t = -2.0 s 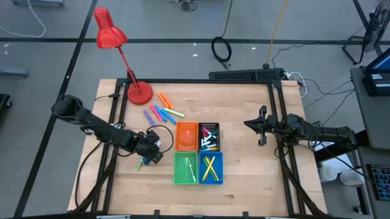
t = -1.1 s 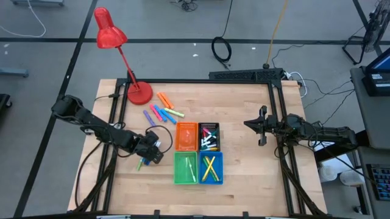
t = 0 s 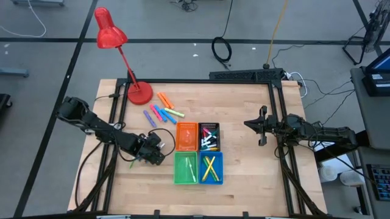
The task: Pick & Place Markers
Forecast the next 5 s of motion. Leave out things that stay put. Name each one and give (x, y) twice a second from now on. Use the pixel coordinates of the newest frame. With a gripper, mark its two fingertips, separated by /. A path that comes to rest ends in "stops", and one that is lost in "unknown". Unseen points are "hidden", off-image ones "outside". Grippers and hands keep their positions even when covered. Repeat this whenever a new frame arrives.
dark blue pen: (155, 153) (158, 151) (179, 147) (187, 131) (189, 138) hidden hidden hidden hidden hidden (193, 144)
black basket with markers: (209, 137) (209, 137) (209, 137) (209, 137) (209, 137) (209, 137) (209, 137) (210, 137) (211, 137) (218, 137) (218, 137)
robot's left gripper: (159, 148)/(159, 149) (164, 147)/(164, 148) (174, 151)/(174, 151) (179, 155)/(179, 156) (181, 144)/(181, 146) (191, 130)/(194, 137) (190, 131)/(193, 137) (188, 137)/(190, 141) (189, 138)/(190, 140) (189, 138)/(190, 139) (192, 136)/(192, 137)

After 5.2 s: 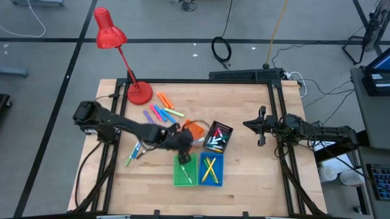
dark blue pen: (193, 144) (190, 165) (190, 167) (188, 169) stops
robot's left gripper: (191, 144)/(192, 145) (188, 167)/(188, 169) (188, 167)/(189, 169) (188, 168)/(189, 170) (182, 165)/(185, 170) (183, 148)/(186, 156) (163, 128)/(164, 130) (173, 138)/(173, 138) (177, 146)/(177, 147) (153, 150)/(155, 152) (145, 149)/(149, 154)

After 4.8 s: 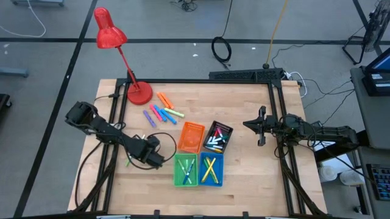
black pen: hidden hidden hidden hidden (173, 160) (182, 164) (186, 168) (183, 170) stops
robot's left gripper: (146, 148)/(150, 153) (144, 153)/(148, 157) (150, 155)/(151, 156) (161, 153)/(162, 154) (175, 160)/(176, 161) (185, 166)/(185, 167) (186, 166)/(188, 169) (181, 165)/(183, 170) (146, 146)/(150, 149) (136, 146)/(140, 149) (137, 148)/(141, 150)

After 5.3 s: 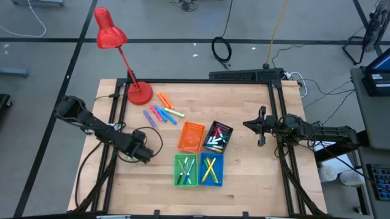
light blue pen: hidden hidden (158, 148) (177, 155) (186, 165) (186, 169) stops
robot's left gripper: (139, 148)/(142, 150) (142, 147)/(143, 148) (158, 147)/(159, 148) (183, 163)/(184, 164) (185, 164)/(186, 167) (176, 164)/(177, 167) (130, 157)/(133, 158) (117, 158)/(121, 158) (122, 152)/(126, 152) (124, 146)/(127, 146) (143, 135)/(147, 137)

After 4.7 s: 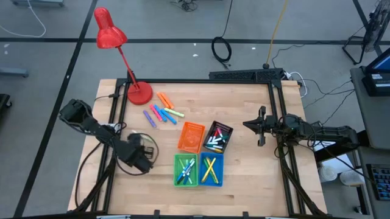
robot's left gripper: (135, 147)/(139, 148) (145, 128)/(148, 129) (145, 119)/(148, 121) (147, 121)/(149, 124) (149, 125)/(151, 128) (149, 126)/(150, 129) (148, 128)/(150, 130) (145, 131)/(147, 134) (144, 133)/(146, 135) (148, 133)/(149, 134) (160, 138)/(160, 138)

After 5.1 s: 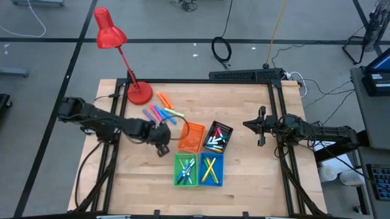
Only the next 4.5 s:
robot's left gripper: (164, 140)/(164, 140) (186, 163)/(186, 164) (190, 168)/(190, 170) (190, 168)/(191, 171) (189, 163)/(189, 169) (179, 151)/(177, 158) (175, 147)/(173, 154) (176, 144)/(174, 152) (174, 123)/(176, 130) (144, 110)/(153, 112)

